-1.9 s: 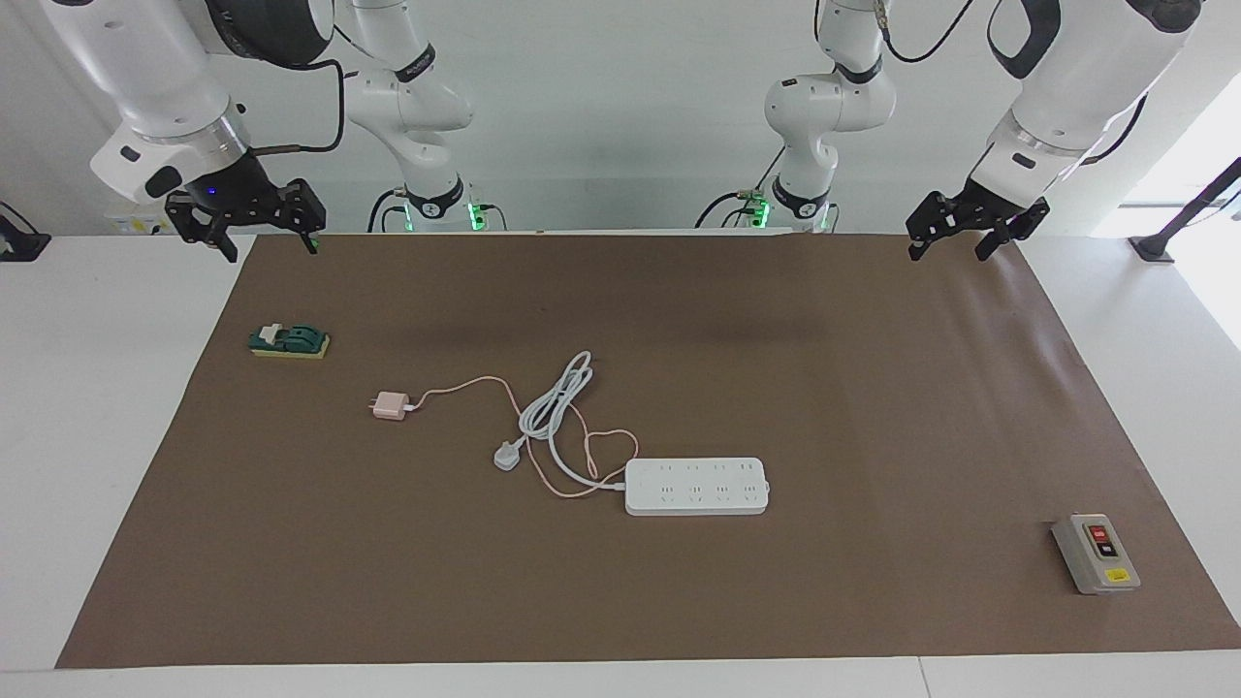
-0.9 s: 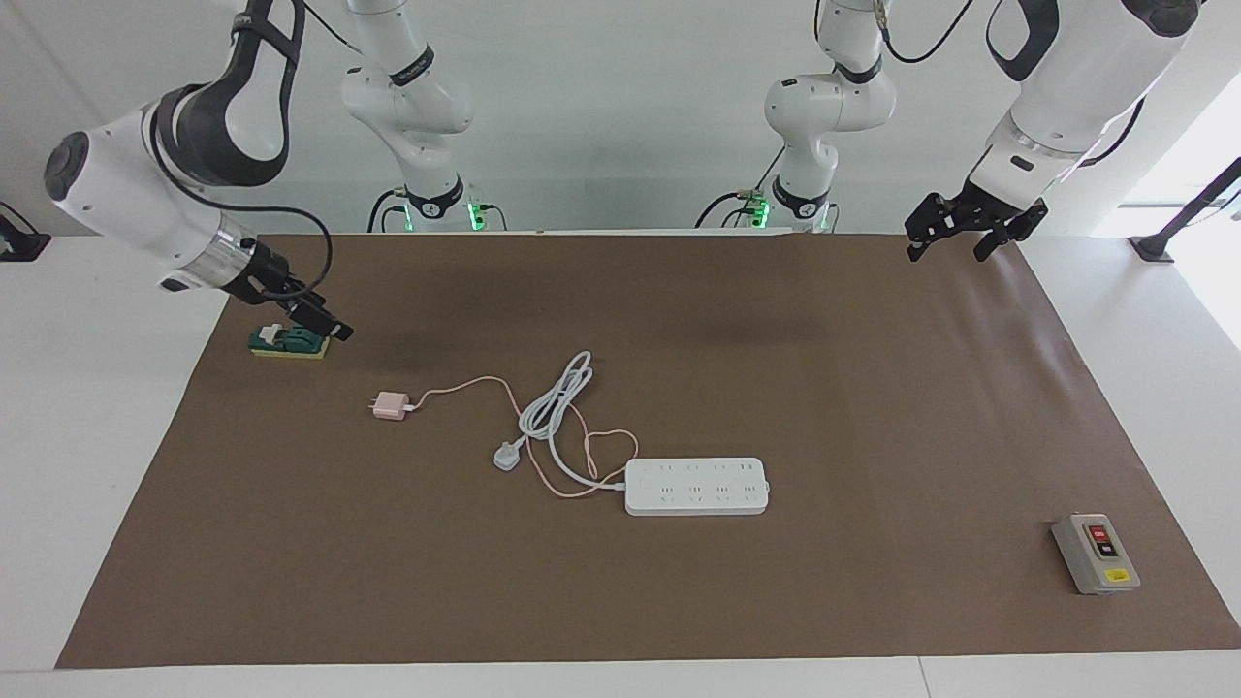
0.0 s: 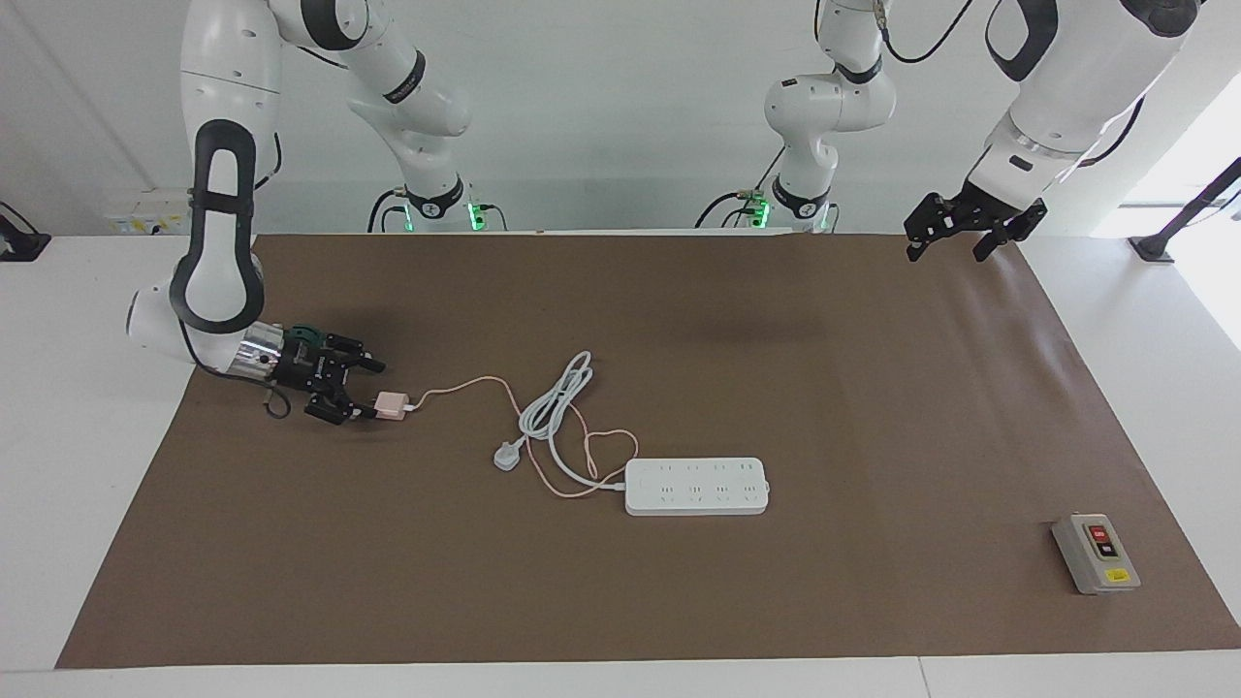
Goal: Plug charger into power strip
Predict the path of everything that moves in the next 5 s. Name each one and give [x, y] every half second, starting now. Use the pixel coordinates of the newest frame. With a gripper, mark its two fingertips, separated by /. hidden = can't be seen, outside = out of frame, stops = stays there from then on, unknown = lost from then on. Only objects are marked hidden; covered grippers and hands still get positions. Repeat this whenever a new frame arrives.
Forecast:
pink charger with cable: [392, 405] [392, 405] [393, 399] [398, 397] [421, 384] [503, 343] [620, 329] [669, 323] [673, 311] stops
robot's left gripper: [916, 255]/[977, 254] [914, 265]/[975, 264] [914, 287]/[975, 286] [923, 320]/[984, 319] [877, 326]/[932, 341] [781, 314]/[800, 351] [706, 295]/[706, 336] [699, 316]/[692, 348] stops
robot's right gripper: [383, 371]/[376, 413] [390, 379]/[382, 421] [395, 387]/[391, 414] [397, 391]/[394, 412] [413, 379]/[411, 402] [503, 333]/[503, 359] [638, 322]/[640, 346] [658, 320]/[661, 344] [667, 304]/[671, 328] stops

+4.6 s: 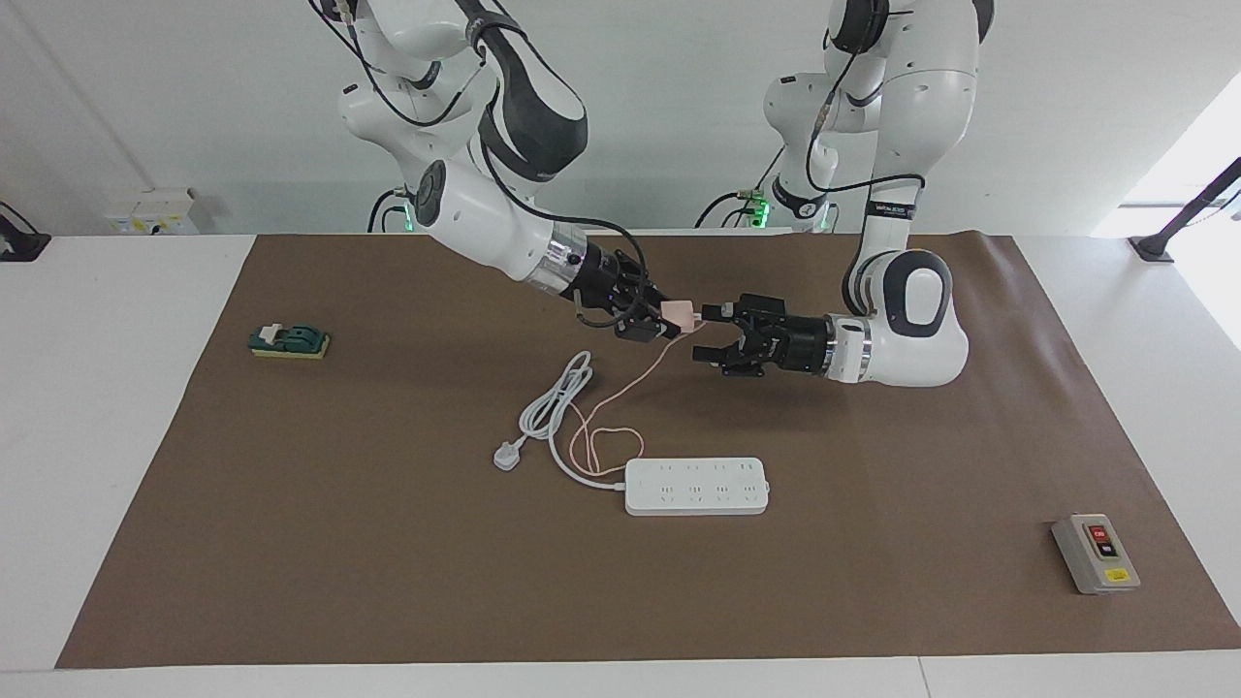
robot's left gripper: [706, 314]/[697, 353] [707, 318]/[699, 355] [709, 326]/[699, 359] [712, 310]/[702, 344] [712, 312]/[702, 347] [700, 306]/[692, 343] [692, 302]/[686, 340] [691, 303]/[685, 339] [680, 314]/[678, 327] stops

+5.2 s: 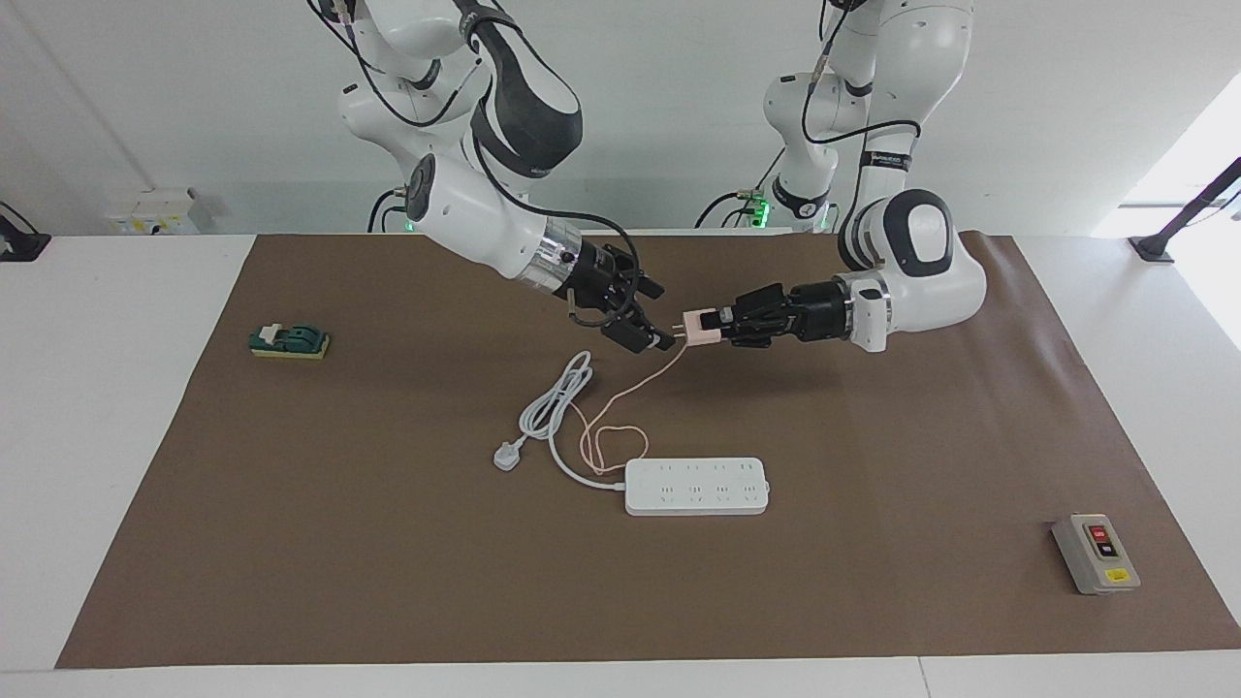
pink charger with cable: [702, 328] [792, 313] [868, 304] [893, 310] [896, 316] [852, 344] [801, 381] [777, 416] [759, 443] [752, 458] [753, 458]
robot's left gripper: [705, 323]/[703, 334] [798, 315]/[805, 318] [871, 303]/[884, 303] [887, 311]/[901, 307] [896, 318]/[907, 309] [856, 339]/[859, 323] [792, 406]/[789, 388] [768, 436]/[765, 419] [768, 460]/[765, 442] [757, 467]/[755, 449] [759, 468]/[756, 450]
robot's right gripper: [660, 295]/[669, 342] [623, 318]/[624, 368] [556, 349]/[549, 400] [495, 347]/[494, 395] [447, 336]/[467, 373] [362, 325]/[409, 342] [300, 306]/[367, 304] [282, 281]/[351, 277] [274, 280]/[342, 277] stops

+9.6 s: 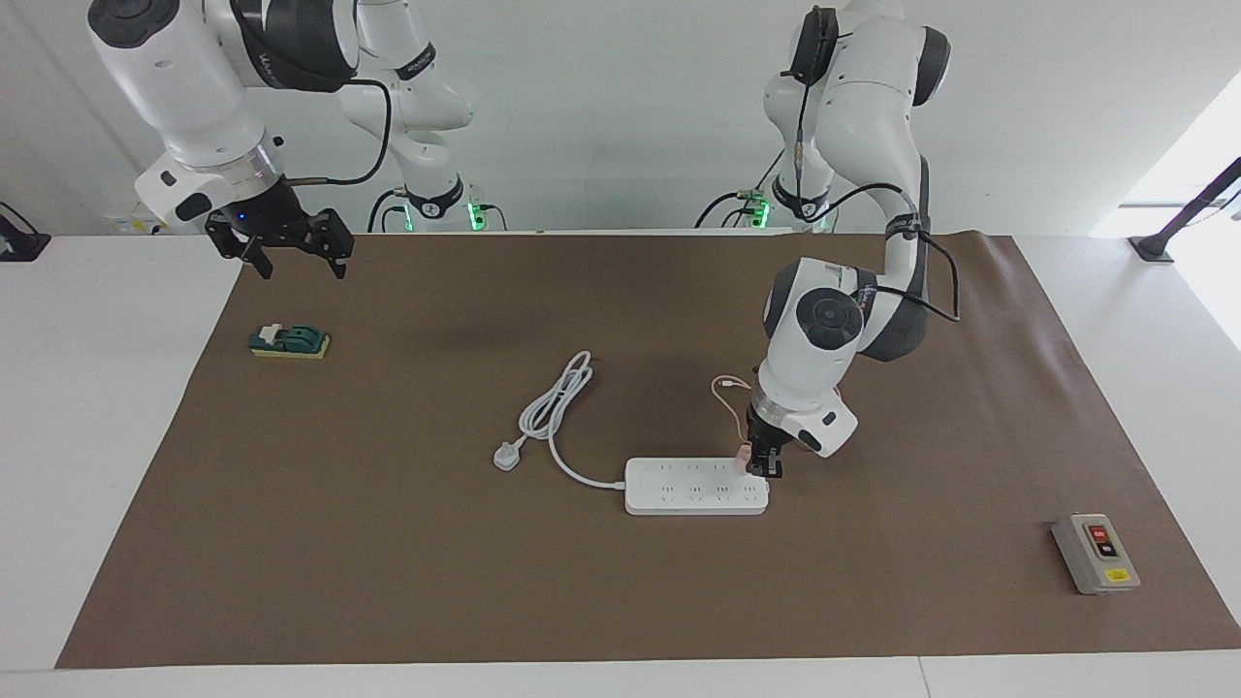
robot's left gripper: [755, 469]/[753, 451] [753, 469]/[752, 452] [752, 469]/[751, 452] [752, 469]/[751, 452] [753, 469]/[752, 452] [770, 482]/[767, 438] [810, 472]/[804, 420] [926, 414]/[928, 364] [1002, 348]/[1032, 311] [1002, 247]/[1059, 232] [952, 246]/[1010, 240]

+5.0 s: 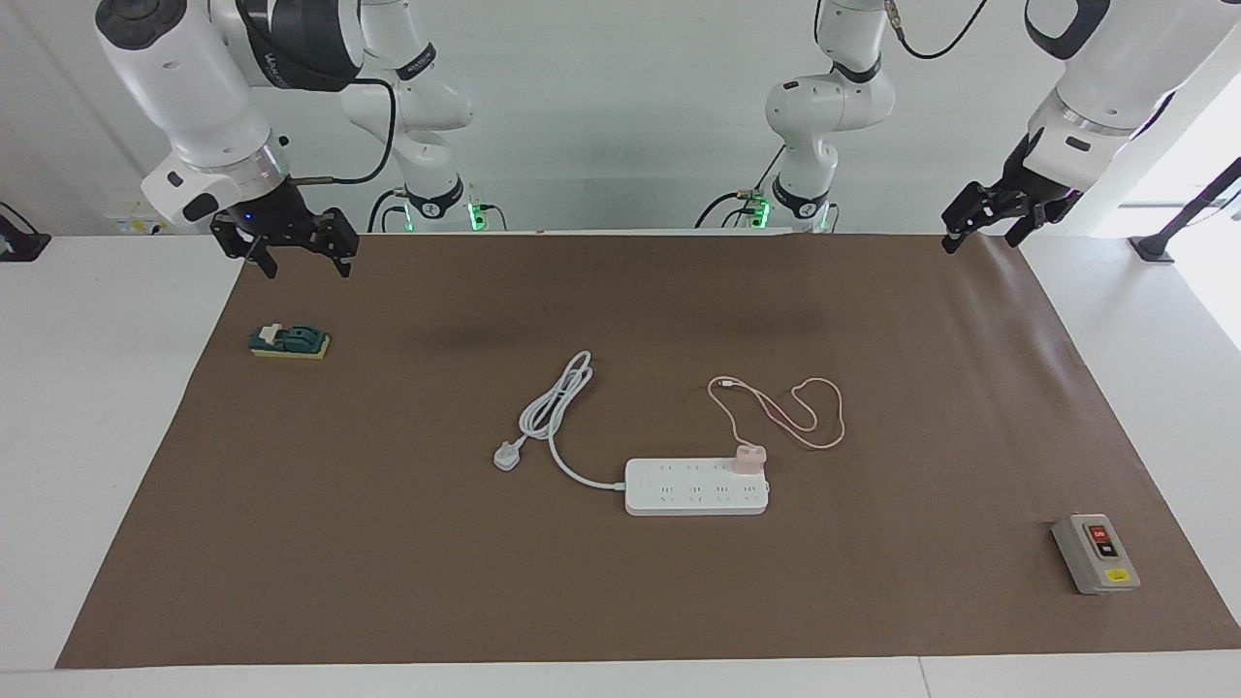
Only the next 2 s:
robot's left gripper: [952, 246]/[1010, 240] [939, 264]/[999, 260] [928, 264]/[988, 259] stops

